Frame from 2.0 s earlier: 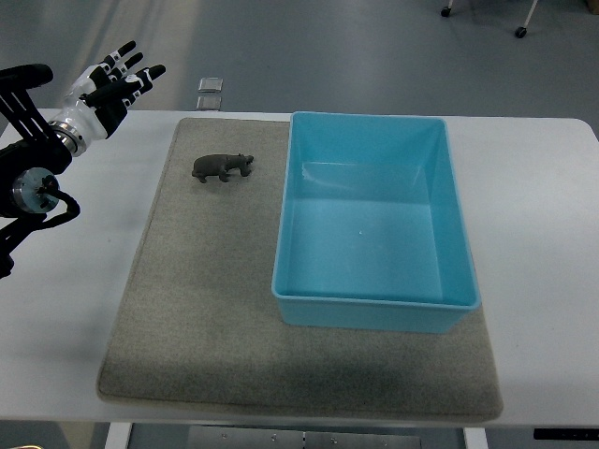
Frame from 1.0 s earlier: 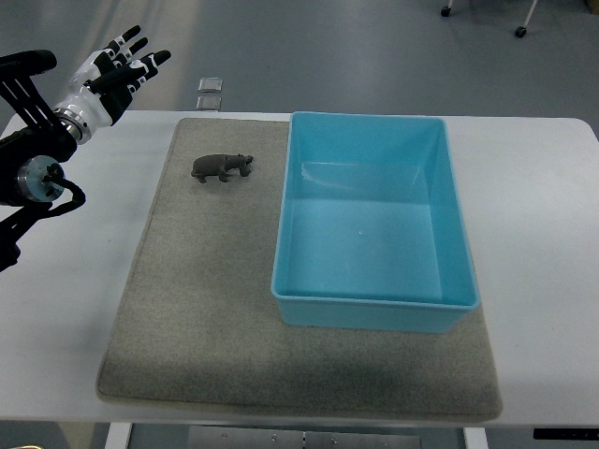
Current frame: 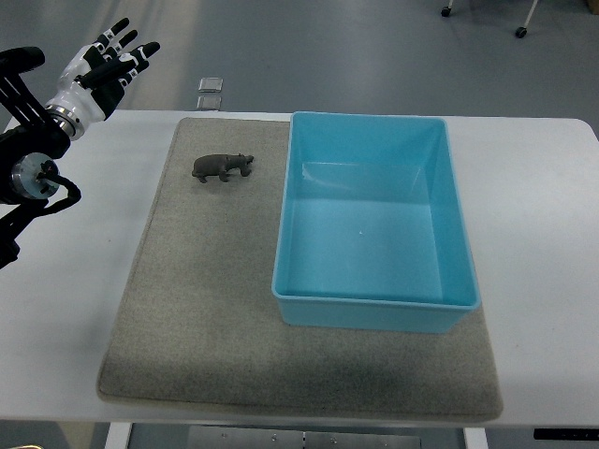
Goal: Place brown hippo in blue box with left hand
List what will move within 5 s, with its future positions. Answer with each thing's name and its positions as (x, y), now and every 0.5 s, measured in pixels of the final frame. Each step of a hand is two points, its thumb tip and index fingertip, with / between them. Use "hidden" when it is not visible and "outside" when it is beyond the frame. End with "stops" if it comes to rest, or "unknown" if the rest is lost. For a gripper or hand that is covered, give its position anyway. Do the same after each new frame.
left robot hand: (158, 44)/(127, 20) (176, 72)/(152, 30) (193, 100)/(178, 41) (208, 129)/(203, 57) (211, 161)/(225, 92) (213, 176)/(229, 110) (219, 182)/(238, 128) (218, 180)/(238, 137) (218, 178)/(237, 144) (217, 177)/(236, 150) (217, 176)/(235, 151)

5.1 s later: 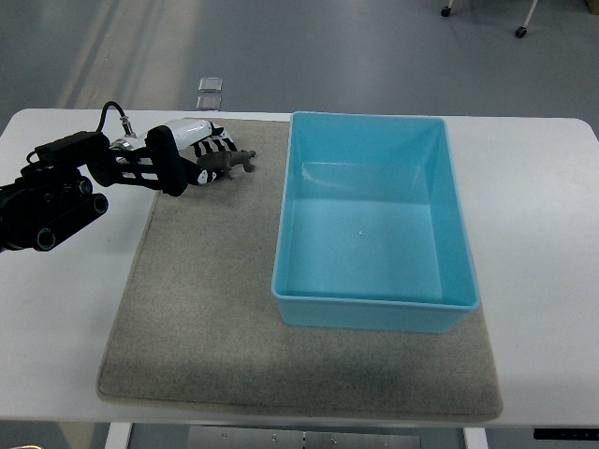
brown toy hippo: (225, 162) (225, 107) (276, 96) (331, 149) (371, 201) (371, 210) (369, 220) (362, 233) stops
left robot hand: (217, 176)/(235, 152) (219, 123)/(236, 98) (269, 112)/(290, 85) (322, 164)/(347, 140) (360, 213)/(387, 193) (360, 222)/(386, 202) (359, 226)/(390, 200) (359, 218)/(411, 160) (336, 140)/(354, 74) (296, 62)/(274, 1) (223, 37)/(183, 2)

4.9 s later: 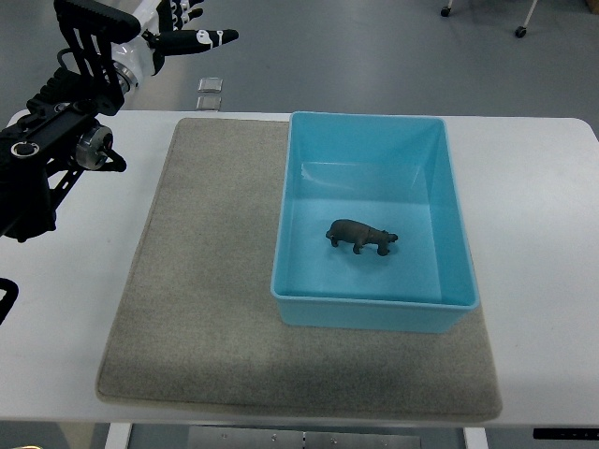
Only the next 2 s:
left robot hand: (237, 35)/(197, 0) (184, 43)/(142, 8) (158, 47)/(116, 18) (161, 46)/(120, 21) (168, 45)/(128, 20)

